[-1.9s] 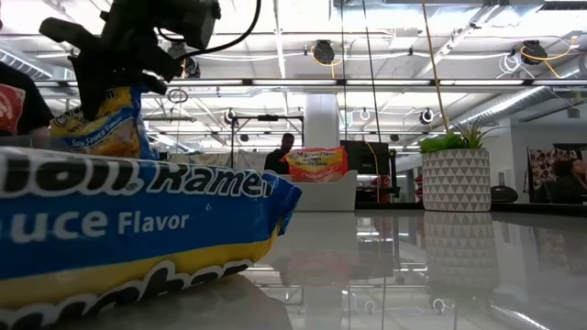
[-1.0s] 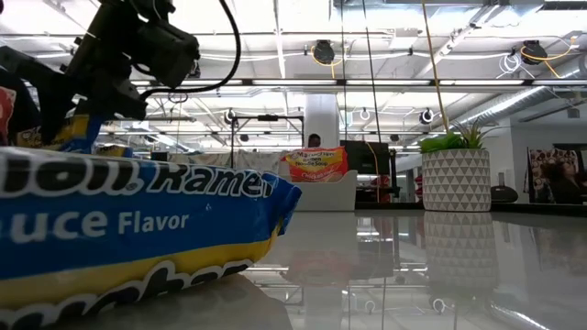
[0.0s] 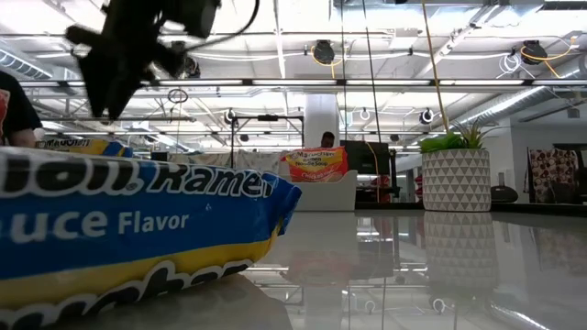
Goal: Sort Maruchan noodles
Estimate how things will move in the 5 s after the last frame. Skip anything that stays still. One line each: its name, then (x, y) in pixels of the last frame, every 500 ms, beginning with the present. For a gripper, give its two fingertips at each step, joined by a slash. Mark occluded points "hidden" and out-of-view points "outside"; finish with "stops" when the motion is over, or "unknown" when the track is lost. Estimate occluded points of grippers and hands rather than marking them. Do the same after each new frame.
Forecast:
blue soy sauce ramen packet: (81, 174) (81, 174) (73, 174) (70, 174) (60, 174) (49, 173) (44, 173) (44, 173) (44, 173) (38, 173) (36, 173)
blue soy sauce ramen packet: (96, 177) (96, 177) (90, 177) (84, 177) (75, 177) (64, 176) (64, 176) (64, 176) (64, 176) hidden hidden
robot's left gripper: (107, 120)/(91, 118) (151, 134)/(162, 126) (128, 196)/(131, 199) (135, 198)/(139, 202) (124, 189)/(125, 193) (103, 169)/(104, 173) (94, 137)/(98, 139) (2, 104)/(9, 104) (34, 125)/(62, 126) (35, 172)/(77, 180) (40, 164)/(84, 172)
robot's right gripper: outside outside outside outside outside outside outside outside outside/(341, 0) outside outside

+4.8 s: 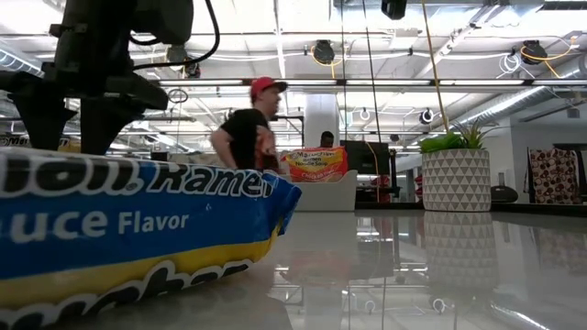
blue soy sauce ramen packet: (37, 173) (33, 173) (43, 174) (73, 175) (86, 175) (89, 174) (65, 175) (57, 175) (91, 174) (139, 173) (140, 179)
translucent gray plastic bin: hidden hidden (32, 182) (54, 178) (77, 174) (89, 171) (64, 172) (50, 172) (76, 173) (116, 176) (124, 178)
blue soy sauce ramen packet: hidden hidden hidden (99, 177) hidden hidden hidden hidden hidden (163, 175) (163, 176)
robot's left gripper: (45, 167)/(89, 173) (31, 159)/(72, 171) (46, 186)/(87, 193) (118, 191)/(160, 184) (176, 180)/(211, 162) (145, 181)/(181, 167) (126, 177)/(145, 168) (127, 176)/(130, 173) (153, 160)/(150, 158) (152, 162)/(149, 160) (155, 163)/(160, 148)
robot's right gripper: outside outside outside outside outside outside outside outside/(346, 13) outside/(341, 4) outside/(340, 10) outside/(339, 9)

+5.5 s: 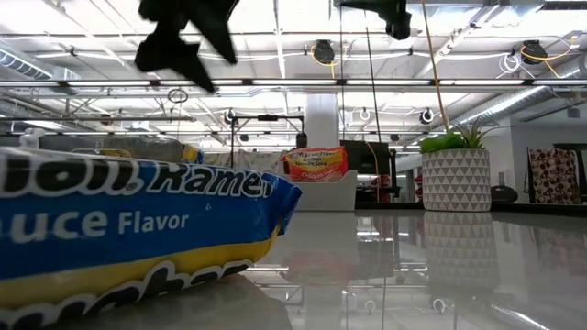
blue soy sauce ramen packet: (128, 229) (128, 229) (128, 229) (128, 229) (128, 229) (128, 229) (128, 229) (128, 230) (139, 216) (213, 154) (422, 37)
robot's left gripper: (213, 96)/(232, 68) (206, 40)/outside outside outside outside outside outside outside outside outside outside
robot's right gripper: outside/(340, 4) outside outside outside outside outside outside outside outside outside outside

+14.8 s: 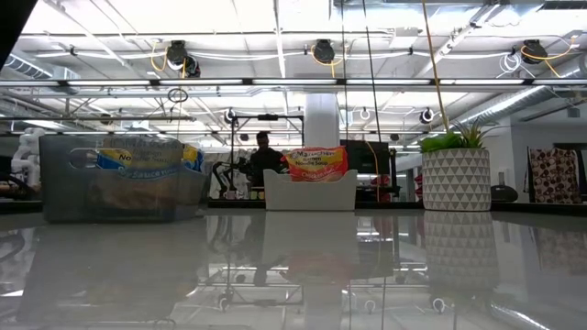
robot's left gripper: outside outside outside outside outside outside outside outside outside (203, 13)/outside (172, 43)/(164, 33)

